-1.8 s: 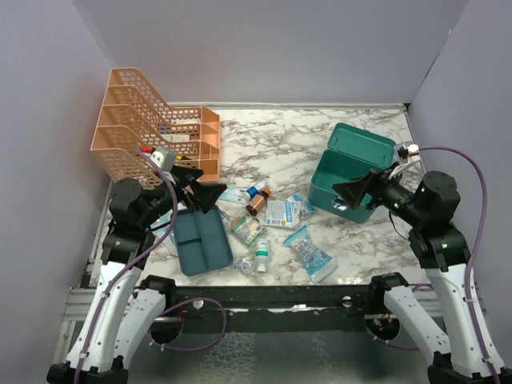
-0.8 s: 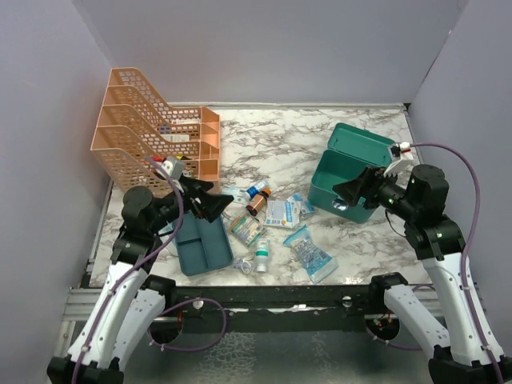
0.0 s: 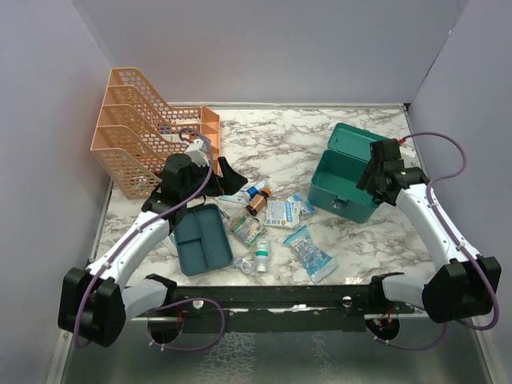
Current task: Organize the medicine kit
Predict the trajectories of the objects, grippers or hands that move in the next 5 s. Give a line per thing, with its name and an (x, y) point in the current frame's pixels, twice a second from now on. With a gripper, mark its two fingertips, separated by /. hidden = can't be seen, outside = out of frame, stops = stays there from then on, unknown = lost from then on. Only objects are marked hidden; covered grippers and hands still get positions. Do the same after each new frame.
green medicine box with lid: (351, 173) (344, 169) (333, 161) stops
brown bottle with orange cap: (258, 202) (258, 202) (258, 202) (258, 202) (261, 202) (264, 201) (264, 185) (270, 154) (277, 145) stops
robot's left gripper: (227, 179)/(247, 179) (232, 178)/(250, 179) (247, 195)/(256, 198) (254, 196)/(263, 199) (258, 199)/(267, 203) (260, 197)/(270, 201) (257, 186)/(265, 189) (267, 153)/(274, 152) (274, 146)/(279, 144) stops
robot's right gripper: (366, 187)/(386, 197) (361, 183)/(377, 187) (347, 173)/(361, 176) (353, 163)/(369, 169) (335, 166)/(348, 171) (328, 179)/(340, 184) (325, 182)/(335, 188) (303, 174)/(310, 175) (280, 154)/(287, 155) (274, 154)/(279, 155) (273, 154)/(276, 154)

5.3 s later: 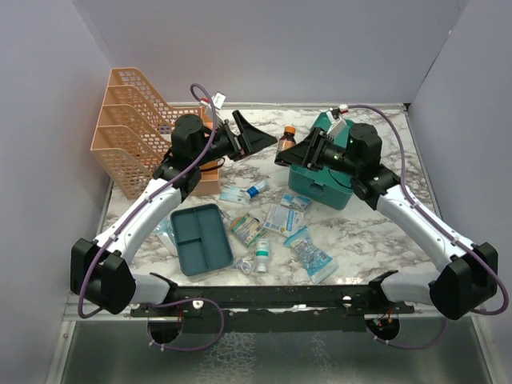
green medicine box with lid: (333, 161) (333, 161) (333, 161) (331, 162) (327, 165) (325, 166) (323, 166) stops
brown bottle with orange cap: (286, 146) (314, 162) hidden hidden hidden hidden hidden hidden hidden (289, 176) hidden
white and blue gauze packet: (284, 220) (284, 220) (284, 220) (282, 223) (280, 227) (279, 228) (278, 229) stops
small bag of blue wipes: (295, 202) (295, 202) (295, 202) (294, 204) (293, 209) (291, 209) (289, 209) stops
robot's left gripper: (262, 145)/(275, 138) (245, 164)/(265, 162) (242, 172)/(261, 169) (245, 167)/(264, 162) (246, 162)/(265, 162) (246, 162)/(266, 163) (247, 161)/(266, 162) (247, 161)/(266, 162) (247, 161)/(265, 163) (246, 164)/(265, 166) (236, 157)/(256, 160)
robot's right gripper: (280, 154)/(286, 156) (306, 165)/(316, 170) (310, 159)/(320, 163) (301, 168)/(311, 171) (299, 178)/(309, 182) (292, 183)/(301, 186) (284, 185)/(296, 189) (286, 181)/(298, 186) (290, 182)/(296, 185) (287, 183)/(295, 187) (292, 156)/(304, 160)

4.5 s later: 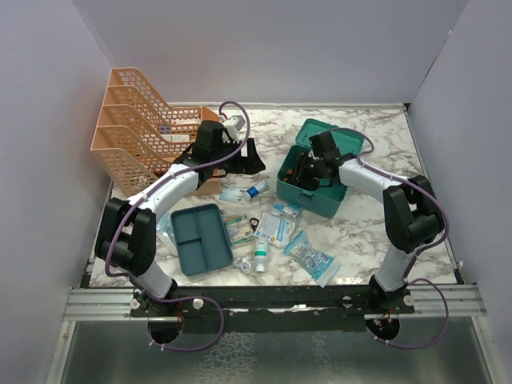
white bottle with green label: (260, 255) (260, 255) (260, 255) (260, 255) (260, 255) (261, 255) (262, 242) (256, 211) (252, 203) hidden hidden
robot's left gripper: (246, 164)/(265, 167) (235, 156)/(256, 159) (209, 131)/(237, 135) (203, 135)/(232, 139) (207, 139)/(235, 142) (209, 140)/(236, 142) (210, 159)/(236, 159) (232, 187)/(250, 188) (247, 203)/(259, 199) (247, 207)/(255, 204) (243, 189)/(250, 187)
robot's right gripper: (287, 183)/(295, 187) (292, 156)/(304, 160) (263, 207)/(277, 203) (257, 256)/(277, 252) (254, 257)/(271, 253) (253, 256)/(268, 252) (257, 248)/(268, 242) (255, 217)/(264, 207) (255, 211)/(261, 198) (250, 215)/(256, 202) (251, 211)/(268, 191)

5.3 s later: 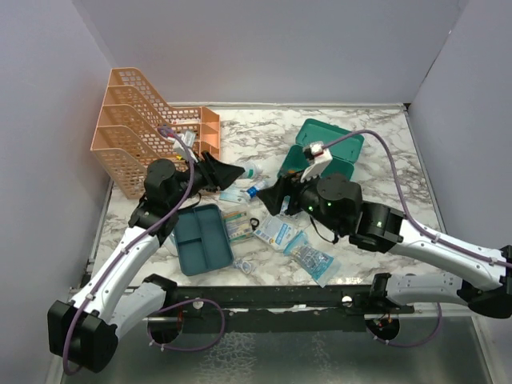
white bottle with green label: (246, 170) (237, 124) (236, 114) (237, 114) (236, 118) (242, 120) (289, 134) (303, 157) (311, 178) hidden hidden
robot's left gripper: (235, 167)/(243, 167) (224, 122)/(234, 128) (223, 113)/(232, 119) (224, 115)/(232, 121) (224, 120)/(232, 125) (222, 122)/(235, 128) (223, 140)/(243, 145) (235, 155)/(254, 157) (246, 152)/(263, 154) (253, 152)/(269, 154) (255, 156)/(271, 158)
robot's right gripper: (259, 191)/(278, 186) (260, 124)/(268, 138) (233, 116)/(238, 135) (232, 114)/(234, 130) (232, 114)/(235, 132) (234, 117)/(237, 129) (285, 132)/(292, 140) (306, 163)/(316, 167) (308, 175)/(318, 178) (306, 189)/(316, 191) (296, 189)/(306, 192)

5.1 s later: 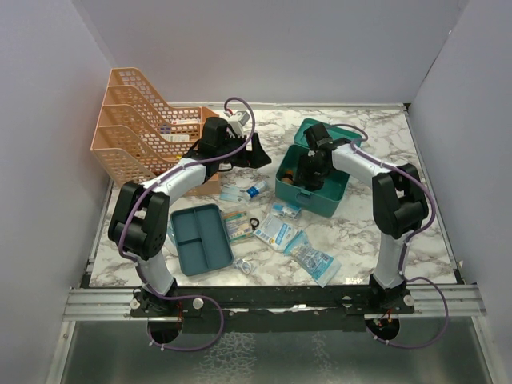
blue and white bandage roll: (256, 190) (256, 190) (256, 190) (256, 190) (256, 190) (256, 190) (256, 189) (258, 187) (259, 168) (266, 120) (278, 115)
robot's left gripper: (254, 157)/(270, 159) (254, 156)/(270, 159) (253, 155)/(270, 158) (254, 155)/(270, 158) (253, 157)/(269, 160) (245, 162)/(261, 166) (248, 178)/(261, 185) (251, 187)/(259, 192) (254, 166)/(258, 169) (262, 121)/(267, 122) (274, 114)/(277, 116)
robot's right gripper: (293, 187)/(304, 191) (292, 182)/(305, 186) (296, 181)/(304, 183) (295, 183)/(303, 186) (294, 168)/(307, 172) (296, 152)/(306, 154) (315, 137)/(325, 139) (321, 149)/(331, 151) (308, 157)/(316, 159) (281, 131)/(289, 128) (288, 117)/(296, 114)

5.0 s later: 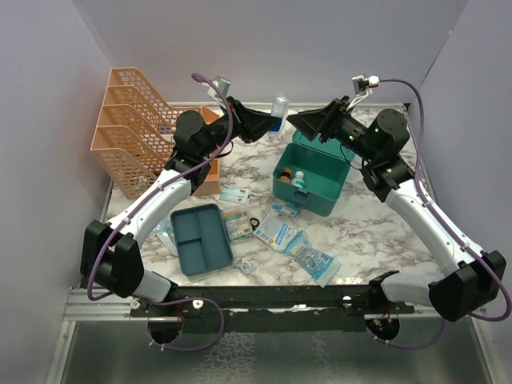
blue and white bandage roll: (278, 115) (279, 114) (279, 114) (276, 111) (293, 116) (303, 147) hidden hidden hidden (308, 174) hidden
robot's left gripper: (274, 114)/(277, 116) (276, 114)/(279, 116) (276, 118)/(279, 121) (272, 117)/(280, 124) (236, 129)/(252, 128) (233, 126)/(250, 122) (232, 97)/(249, 94) (236, 98)/(252, 96) (242, 100)/(256, 96) (243, 99)/(256, 96) (242, 108)/(256, 105)
robot's right gripper: (288, 117)/(297, 114) (280, 117)/(283, 115) (280, 116)/(284, 116) (276, 108)/(277, 108) (292, 114)/(294, 111) (300, 146)/(302, 143) (305, 161)/(307, 158) (300, 158)/(302, 156) (298, 167)/(301, 162) (294, 165)/(300, 159) (308, 177)/(312, 173)

